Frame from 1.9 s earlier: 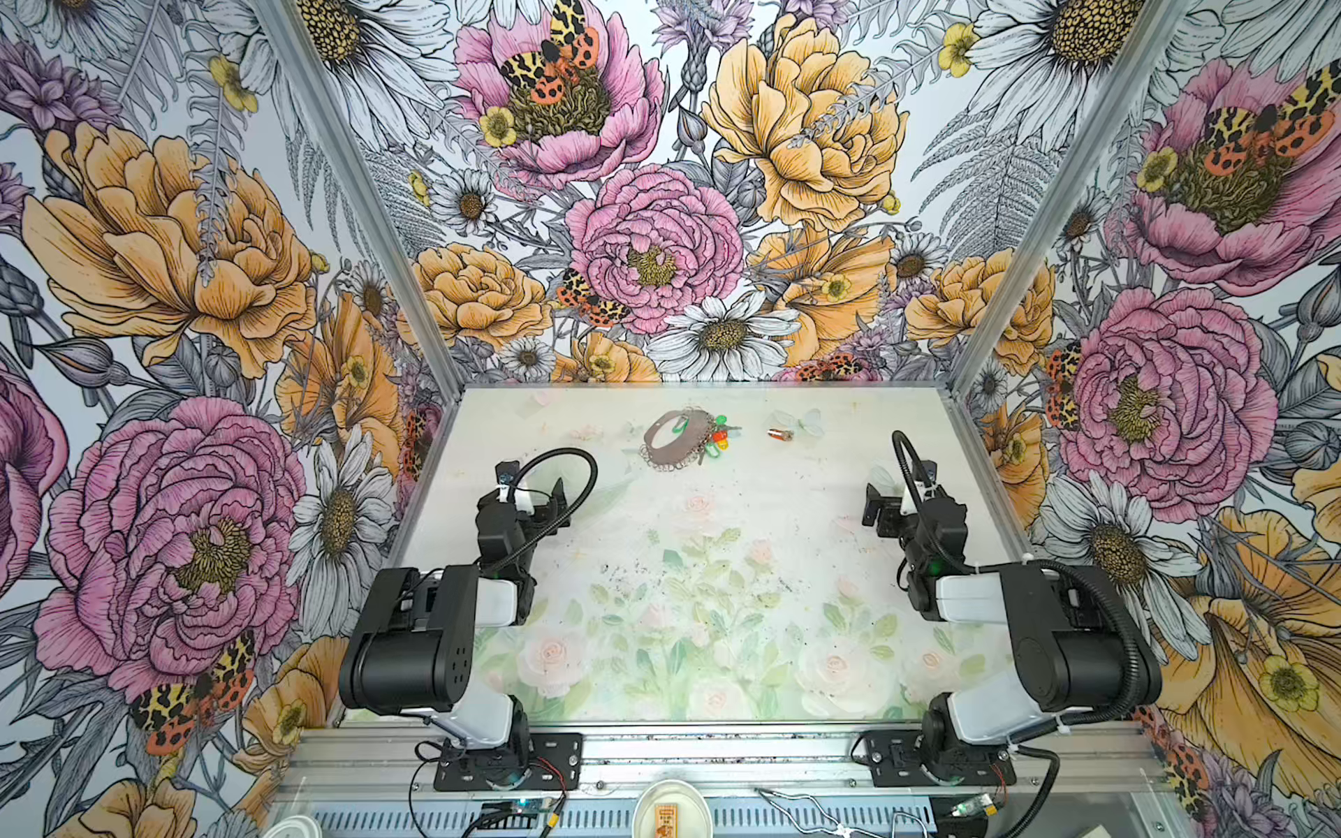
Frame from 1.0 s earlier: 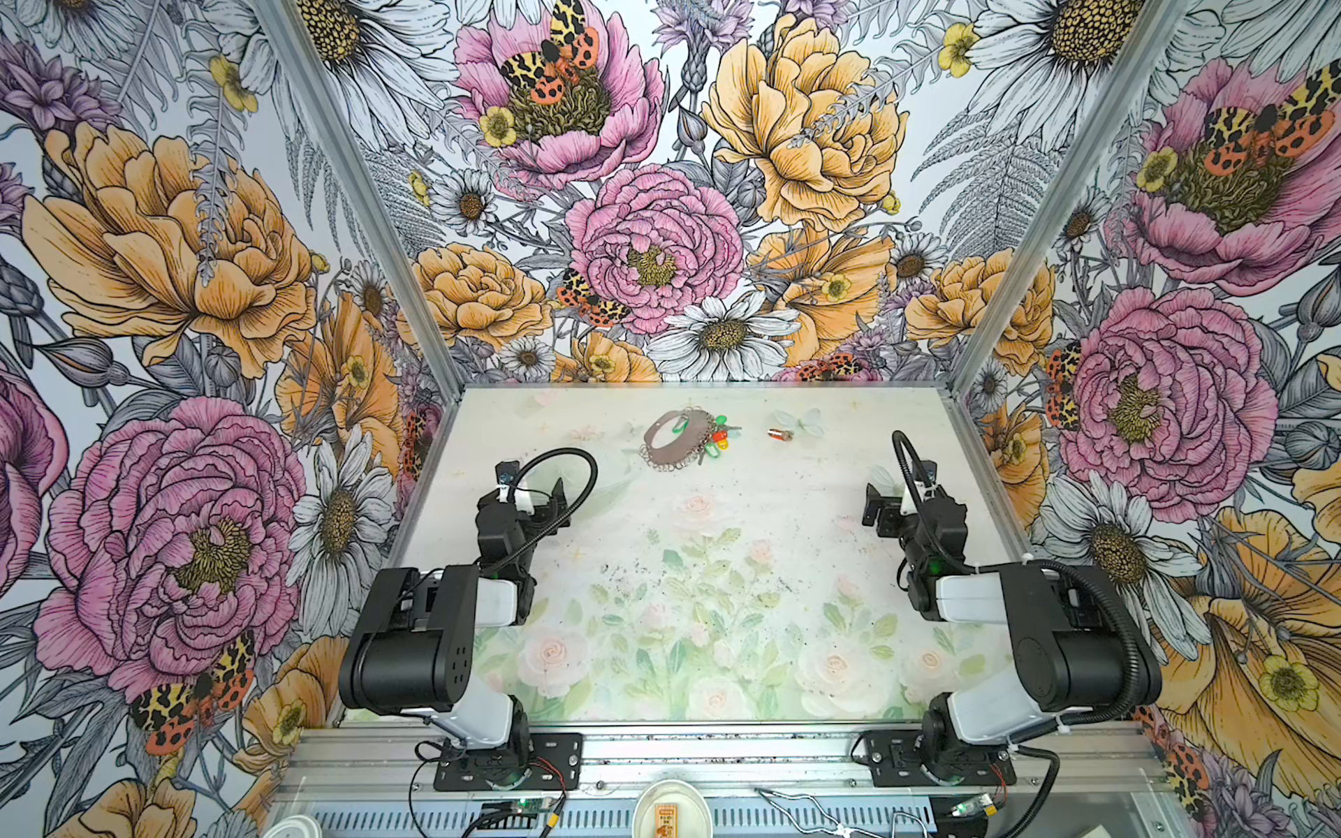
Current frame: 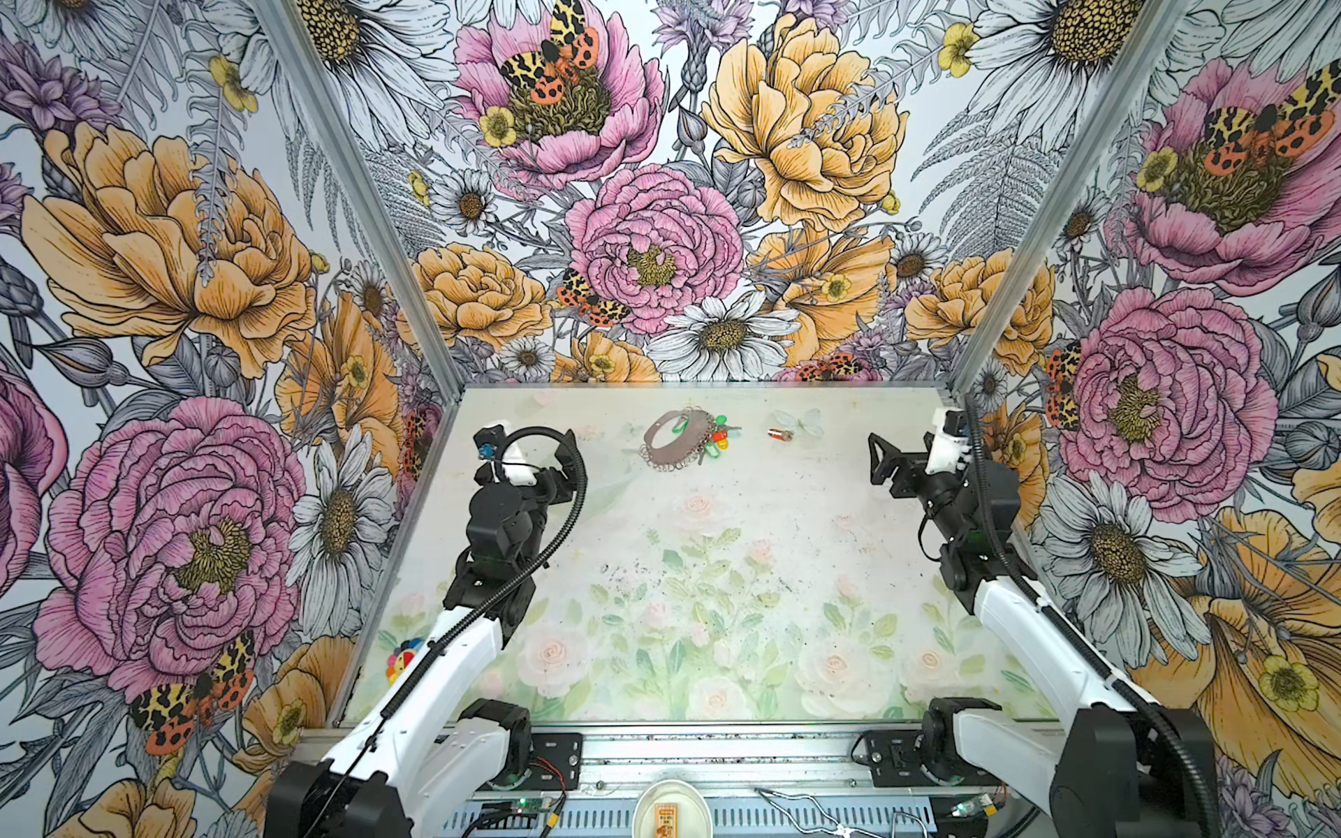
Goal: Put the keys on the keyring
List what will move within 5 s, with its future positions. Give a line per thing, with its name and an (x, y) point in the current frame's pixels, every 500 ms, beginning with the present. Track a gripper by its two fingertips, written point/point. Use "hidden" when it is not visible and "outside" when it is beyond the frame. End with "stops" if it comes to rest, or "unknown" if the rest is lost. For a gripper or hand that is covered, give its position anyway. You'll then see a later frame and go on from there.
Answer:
grey metal keyring plate with tagged keys: (681, 438) (681, 438) (681, 438) (681, 438) (688, 455) (694, 472) (695, 492) (673, 524) stops
robot's left gripper: (515, 445)/(570, 434) (497, 486)/(529, 454) (626, 440)/(670, 424) (665, 436)/(707, 428) (667, 433)/(708, 425) (671, 456)/(714, 453) (679, 531)/(726, 539) (628, 532)/(678, 529) (627, 512)/(675, 503) stops
robot's right gripper: (874, 437)/(925, 437) (898, 435)/(934, 451) (875, 454)/(909, 474) (868, 464)/(904, 484) (861, 470)/(896, 490) (859, 477)/(892, 497) (833, 477)/(867, 495) (809, 466)/(844, 481) (787, 420)/(813, 430) (773, 417)/(794, 426) (768, 421)/(786, 430)

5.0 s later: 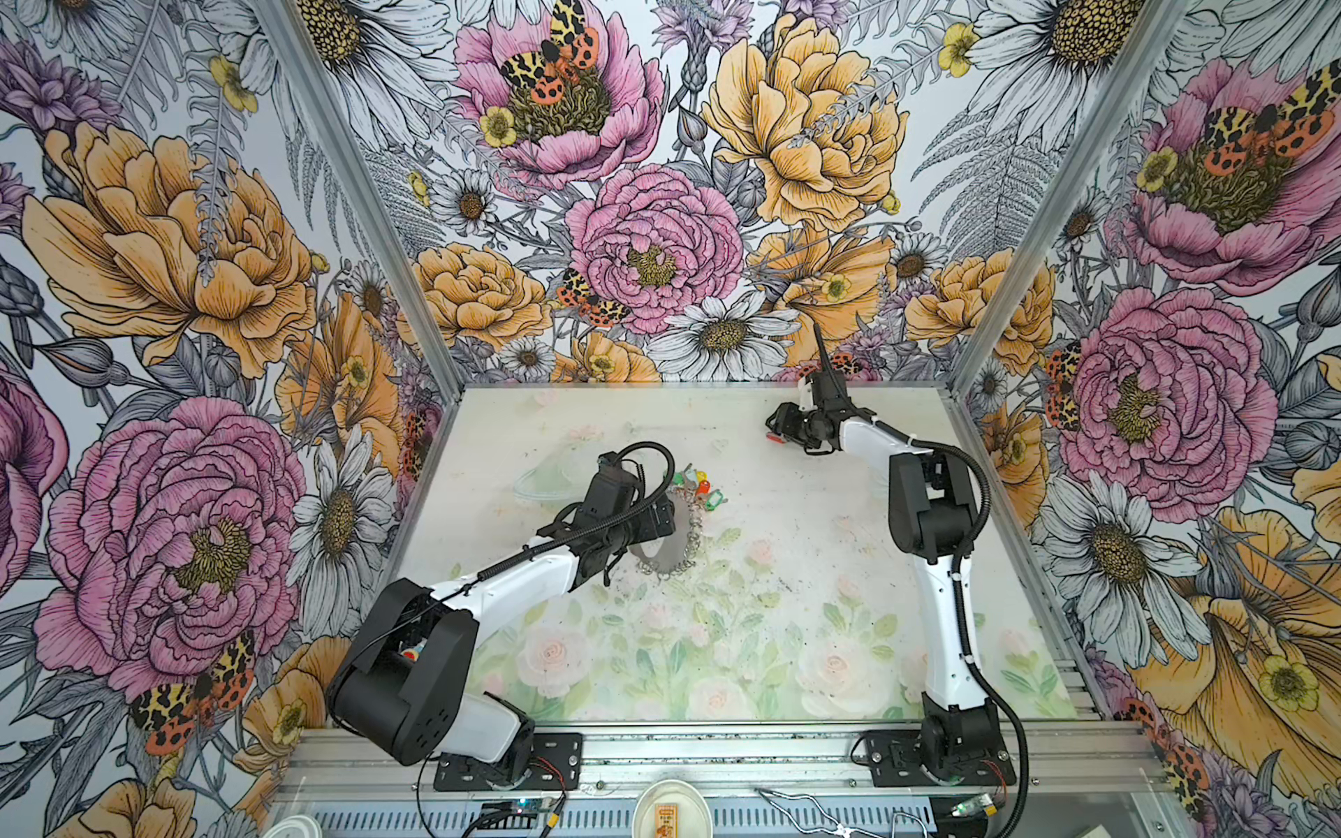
grey metal keyring plate with tagged keys: (670, 526) (670, 526) (670, 526) (670, 526) (670, 526) (670, 526) (670, 526) (670, 526) (667, 527) (651, 533) (640, 538)
key with red tag: (777, 436) hidden hidden hidden hidden hidden hidden hidden (773, 551) stops
robot's left gripper: (625, 517)/(672, 506) (617, 515)/(663, 503) (611, 519)/(657, 506) (608, 520)/(654, 506) (608, 519)/(654, 506) (608, 520)/(654, 506) (602, 520)/(648, 506) (616, 530)/(660, 519) (659, 546)/(697, 538) (615, 551)/(652, 538) (603, 556)/(641, 544)
robot's right gripper: (768, 421)/(786, 430) (760, 455)/(778, 459) (762, 469)/(777, 470) (757, 444)/(772, 444) (757, 455)/(771, 455) (754, 461)/(768, 461) (748, 501)/(761, 499) (747, 546)/(764, 543) (734, 495)/(751, 493) (710, 512)/(722, 511) (671, 525)/(679, 524)

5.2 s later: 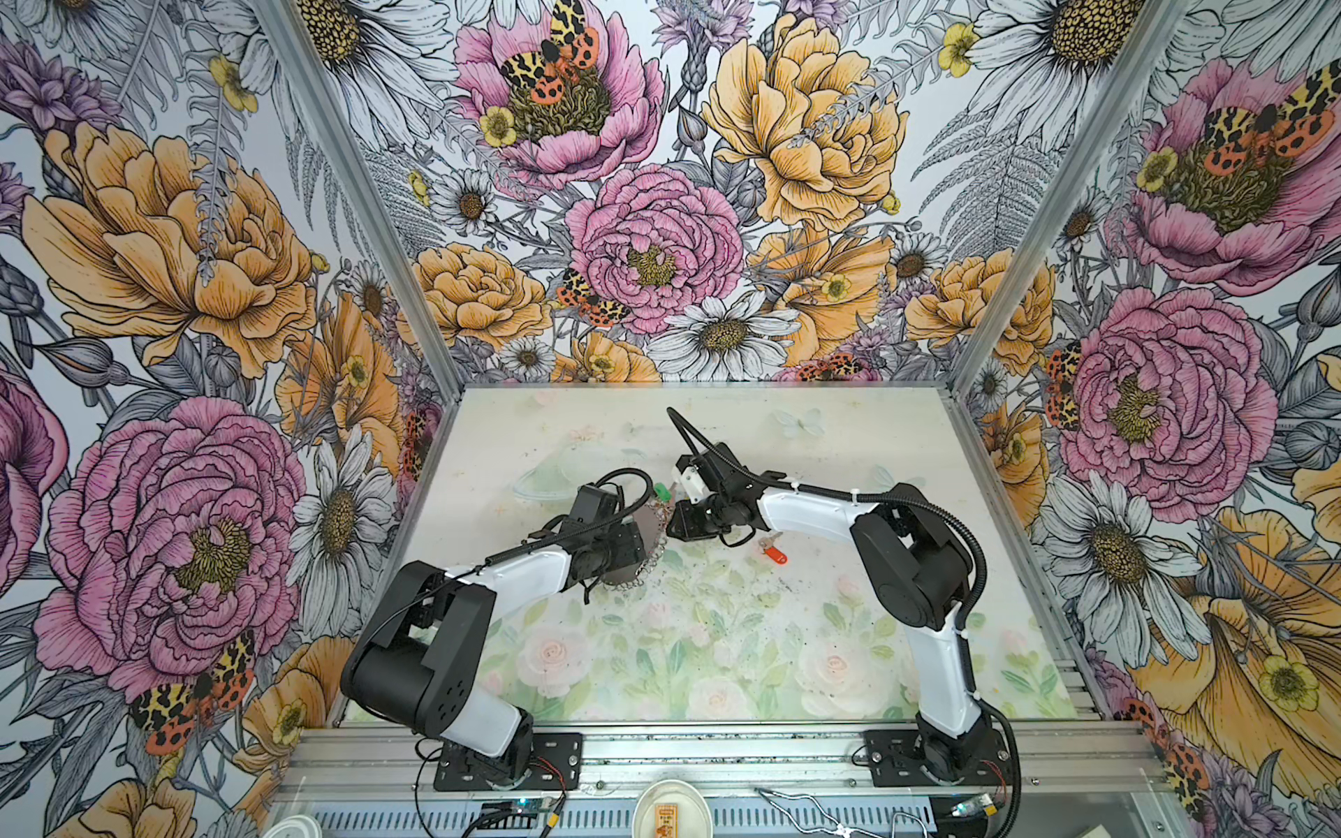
grey metal keyring plate with tagged keys: (635, 541) (635, 541) (635, 541) (635, 541) (635, 541) (635, 541) (635, 541) (636, 541) (637, 541) (678, 550) (694, 558)
robot's left gripper: (602, 556)/(641, 544) (601, 558)/(640, 545) (600, 559)/(639, 547) (600, 559)/(639, 547) (599, 561)/(639, 548) (596, 560)/(636, 547) (596, 562)/(636, 549) (597, 561)/(636, 548) (594, 556)/(633, 542) (603, 504)/(638, 498) (651, 515)/(677, 525)
robot's right gripper: (667, 531)/(675, 531) (661, 531)/(670, 530) (659, 539)/(665, 539) (651, 535)/(656, 535) (656, 533)/(656, 533) (659, 534)/(659, 534) (655, 539)/(658, 538) (653, 542)/(657, 541) (667, 533)/(668, 533) (684, 503)/(685, 503) (691, 530)/(692, 530)

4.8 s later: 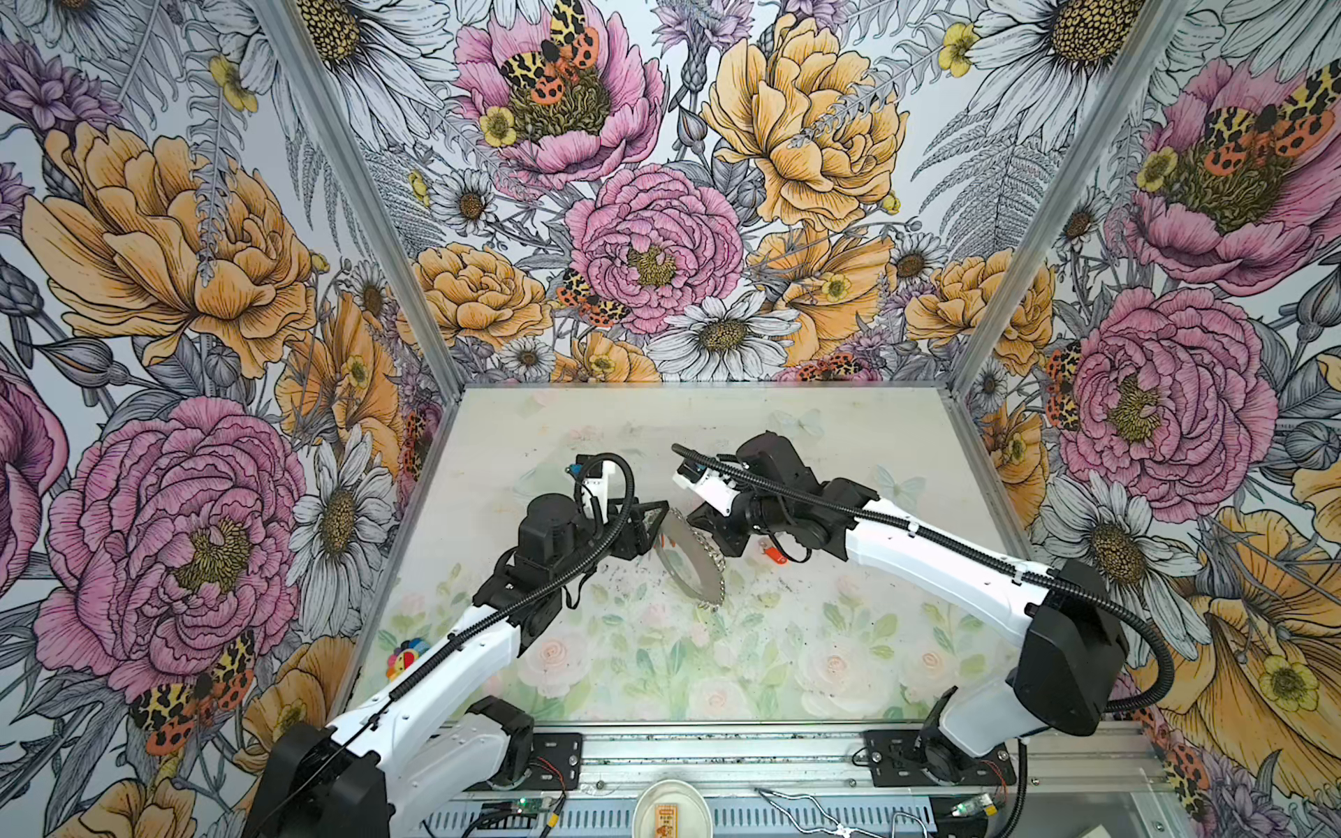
grey metal keyring plate with tagged keys: (689, 557) (700, 559) (702, 557) (702, 526) (691, 528) (683, 530) (674, 532) (673, 536) (673, 542) (683, 556) (699, 565)
robot's left gripper: (638, 500)/(666, 505) (659, 518)/(677, 528) (655, 520)/(672, 528) (660, 538)/(692, 548) (657, 544)/(694, 554) (662, 541)/(689, 546) (652, 537)/(658, 538) (657, 544)/(660, 544) (653, 549)/(656, 550) (640, 544)/(646, 545) (628, 538)/(646, 540)
robot's right gripper: (690, 519)/(690, 519) (697, 526)/(697, 525) (697, 520)/(698, 520) (702, 488)/(703, 488) (695, 486)/(696, 486) (688, 486)/(689, 486) (692, 497)/(692, 497) (689, 501)/(690, 500) (691, 510)/(692, 509) (692, 518)/(693, 517) (699, 531)/(699, 530)

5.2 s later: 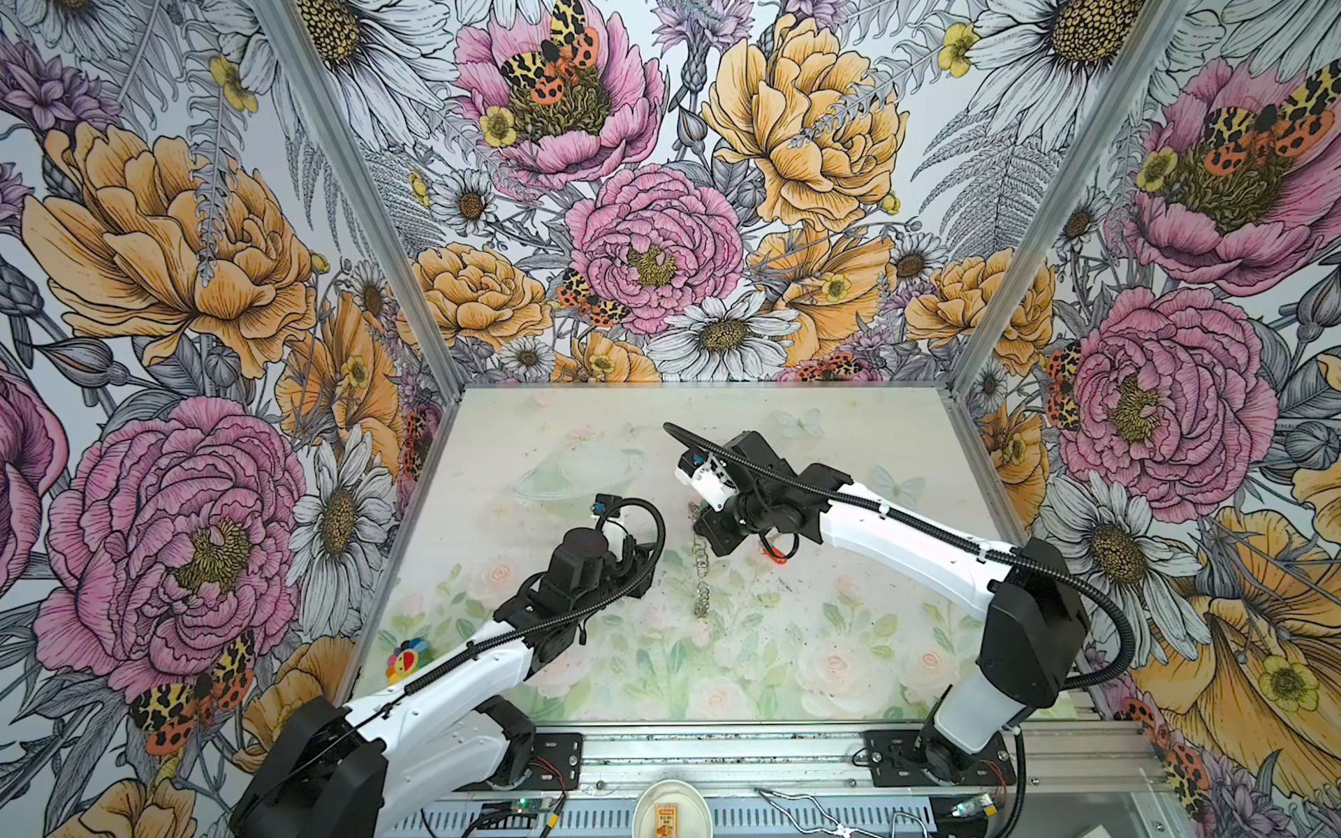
grey metal keyring plate with tagged keys: (702, 564) (700, 555) (684, 555) (683, 555) (682, 553) (677, 545) (666, 543) (667, 545) (669, 546) (671, 555) (676, 563)
robot's left gripper: (635, 542)/(659, 546) (655, 545)/(687, 554) (660, 541)/(697, 547) (658, 542)/(677, 545) (645, 543)/(680, 552) (652, 552)/(686, 559) (652, 547)/(668, 550) (659, 548)/(673, 553) (667, 549)/(670, 550) (668, 560)/(670, 561) (673, 570)/(676, 571)
robot's right gripper: (697, 529)/(698, 528) (702, 511)/(702, 511) (694, 512)/(695, 512) (694, 511)/(694, 511) (695, 510)/(695, 509) (691, 502)/(692, 502) (687, 505)/(688, 505) (684, 509)/(685, 508) (689, 507)/(689, 506) (698, 526)/(699, 525) (708, 536)/(709, 536)

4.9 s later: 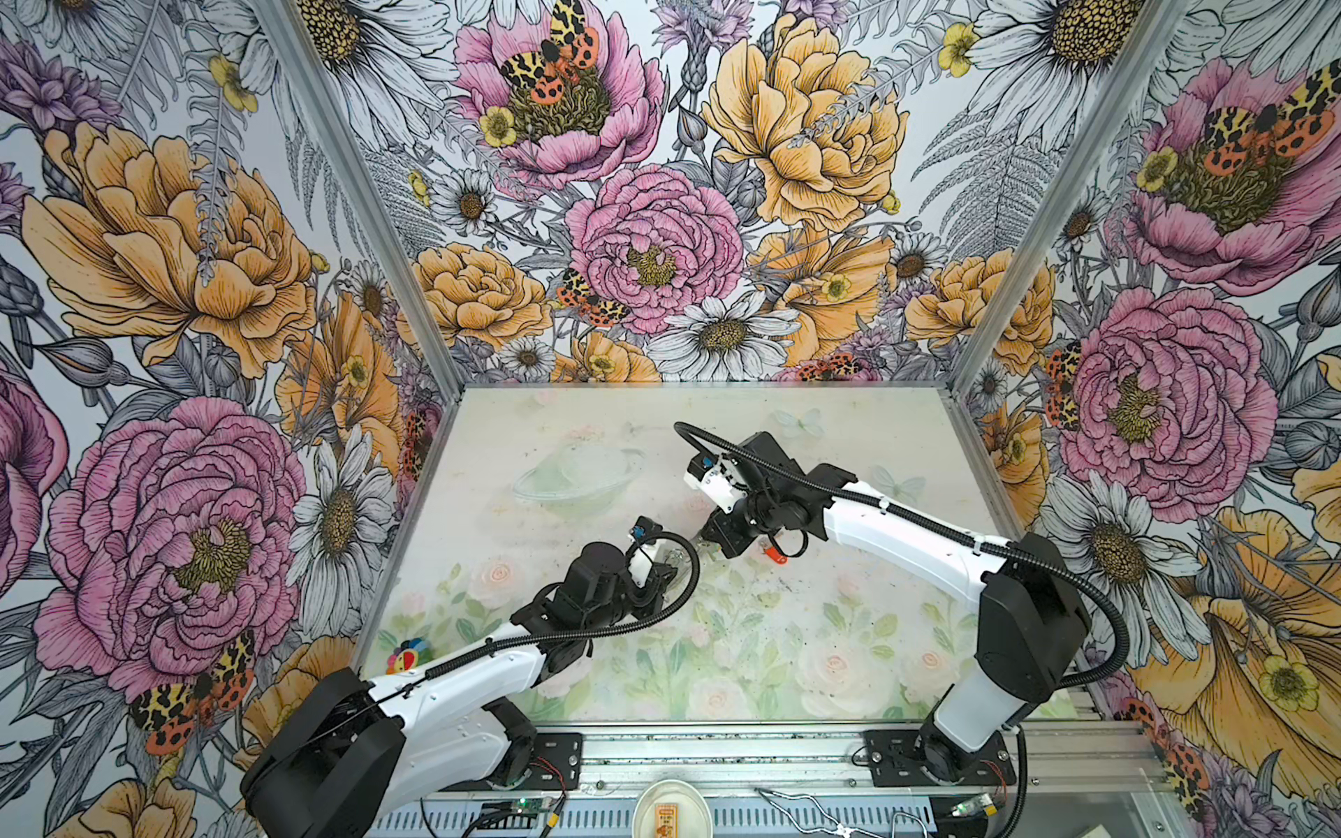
robot's right gripper: (705, 534)/(706, 534) (711, 537)/(712, 537) (707, 537)/(712, 534) (709, 532)/(723, 523) (716, 519)/(731, 515) (702, 519)/(714, 518) (697, 526)/(703, 525) (699, 526)/(704, 525) (706, 526)/(706, 526) (711, 535)/(711, 535) (714, 540)/(715, 539)

